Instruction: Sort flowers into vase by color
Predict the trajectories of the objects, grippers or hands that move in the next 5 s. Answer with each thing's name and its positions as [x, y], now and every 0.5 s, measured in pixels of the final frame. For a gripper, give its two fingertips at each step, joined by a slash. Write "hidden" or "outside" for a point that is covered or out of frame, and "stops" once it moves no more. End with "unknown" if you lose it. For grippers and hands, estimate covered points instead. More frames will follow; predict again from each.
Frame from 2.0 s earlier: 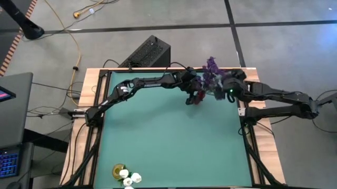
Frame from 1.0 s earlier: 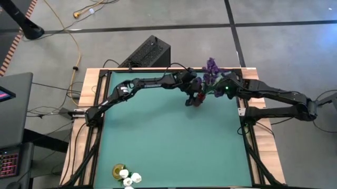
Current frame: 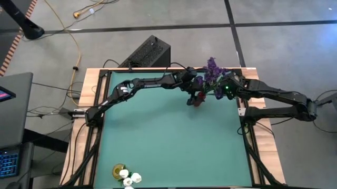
red vase: [200, 99] [200, 100] [200, 98] [199, 96] [199, 95] [197, 95] [195, 96] stops
purple flower bunch: [212, 79] [212, 81] [212, 78] [212, 77] [211, 76] [209, 77] [209, 78] [207, 78] [205, 77] [203, 77] [201, 77]
red tulip: [217, 89] [217, 88] [217, 86] [217, 84] [216, 82] [211, 80] [211, 81] [210, 81] [208, 81] stops
robot's left gripper: [207, 94]/[205, 101] [208, 96]/[206, 103] [207, 90]/[206, 98] [205, 91]/[204, 99] [206, 90]/[206, 98] [204, 91]/[203, 98] [201, 91]/[200, 99] [200, 90]/[199, 99] [197, 88]/[195, 98] [190, 87]/[188, 97] [187, 81]/[185, 91]
robot's right gripper: [221, 85]/[224, 84] [222, 83]/[223, 82] [222, 84]/[224, 84] [226, 81]/[229, 81] [232, 71]/[234, 71] [243, 68]/[245, 67] [238, 67]/[240, 67] [236, 68]/[238, 67] stops

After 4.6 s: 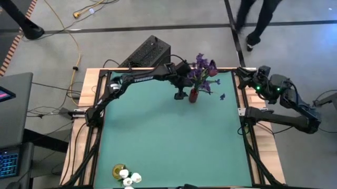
robot's left gripper: [190, 86]/[188, 96] [186, 81]/[184, 91] [181, 80]/[179, 91] [176, 74]/[175, 85] [167, 61]/[169, 71] [171, 63]/[174, 72] [167, 54]/[170, 65] [151, 51]/[155, 63] [142, 57]/[146, 69] [132, 55]/[136, 68] [131, 56]/[134, 68]
robot's right gripper: [236, 68]/[237, 68] [233, 69]/[235, 68] [228, 70]/[230, 69] [226, 70]/[228, 69] [226, 72]/[228, 71] [225, 72]/[228, 71] [225, 60]/[227, 60] [219, 58]/[220, 59] [210, 72]/[211, 72] [205, 81]/[209, 78] [202, 86]/[205, 82]

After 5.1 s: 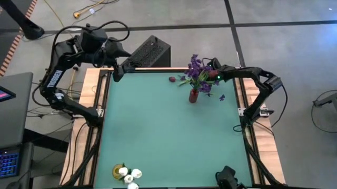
red tulip: [185, 80] [186, 78] [186, 76] [195, 66] [210, 45] [219, 39] [219, 51] [205, 77] [187, 107] [174, 115] [164, 110]
robot's left gripper: [131, 56]/[134, 69] [130, 57]/[134, 70] [131, 57]/[134, 70] [131, 57]/[134, 70] [131, 58]/[133, 71] [137, 64]/[139, 77] [148, 77]/[147, 89] [157, 91]/[153, 105] [163, 110]/[157, 124] [174, 120]/[168, 133] [178, 112]/[175, 124]
robot's right gripper: [202, 86]/[205, 82] [204, 84]/[206, 81] [206, 82]/[206, 82] [210, 73]/[210, 73] [223, 58]/[223, 58] [229, 56]/[229, 56] [227, 68]/[227, 68] [218, 91]/[218, 91] [206, 117]/[206, 117] [193, 124]/[193, 124] [180, 121]/[180, 120]

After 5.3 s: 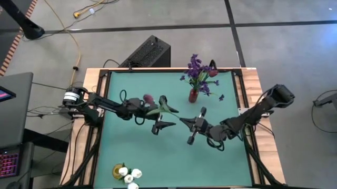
red tulip: [163, 108] [162, 109] [162, 109] [167, 101] [171, 93] [173, 90] [175, 89] [176, 89] stops
robot's left gripper: [178, 112]/[176, 123] [177, 113]/[177, 116] [177, 115]/[177, 115] [181, 103]/[181, 103] [182, 90]/[182, 90] [187, 90]/[187, 90] [186, 88]/[186, 88] stops
robot's right gripper: [180, 119]/[180, 119] [180, 117]/[180, 116] [179, 117]/[181, 114] [190, 119]/[195, 109] [201, 111]/[209, 105] [203, 106]/[211, 101] [200, 105]/[208, 100] [198, 105]/[206, 100] [198, 105]/[206, 100] [196, 103]/[204, 97] [195, 101]/[203, 95]

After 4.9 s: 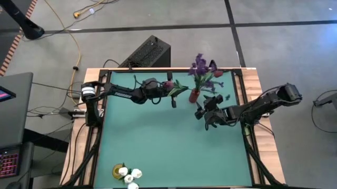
purple flower bunch: [204, 77] [200, 76] [197, 77] [195, 77] [193, 76] [190, 76] [192, 76] [196, 80] [198, 80] stops
red tulip: [210, 80] [208, 83] [206, 84] [203, 84] [200, 85] [196, 85] [194, 91] [195, 94] [196, 93] stops
red tulip: [179, 88] [177, 87] [177, 86] [179, 85] [181, 85] [184, 85] [184, 86] [186, 87] [188, 87] stops
robot's left gripper: [188, 88]/[188, 88] [186, 86]/[186, 86] [185, 86]/[185, 86] [186, 87]/[186, 87] [188, 85]/[188, 85] [191, 88]/[191, 88] [191, 89]/[191, 89] [192, 92]/[192, 92] [192, 89]/[192, 93] [183, 84]/[183, 92] [176, 81]/[177, 90]
robot's right gripper: [195, 101]/[203, 95] [195, 99]/[203, 93] [192, 96]/[200, 90] [191, 94]/[198, 88] [189, 95]/[195, 88] [189, 94]/[196, 88] [189, 95]/[196, 88] [189, 94]/[196, 88] [190, 94]/[196, 87] [190, 93]/[197, 87] [193, 93]/[199, 86]

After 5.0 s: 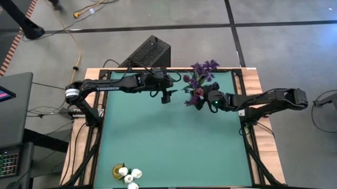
robot's left gripper: [176, 81]/[177, 90] [174, 80]/[175, 88] [166, 79]/[167, 88] [147, 86]/[147, 95] [136, 98]/[136, 107] [135, 102]/[135, 110] [136, 104]/[136, 112] [135, 102]/[136, 110] [135, 103]/[137, 111] stops
robot's right gripper: [193, 93]/[199, 86] [198, 95]/[204, 88] [201, 103]/[205, 95] [203, 119]/[204, 110] [202, 117]/[202, 115] [203, 110]/[203, 110] [205, 112]/[205, 112] [206, 116]/[206, 115] stops

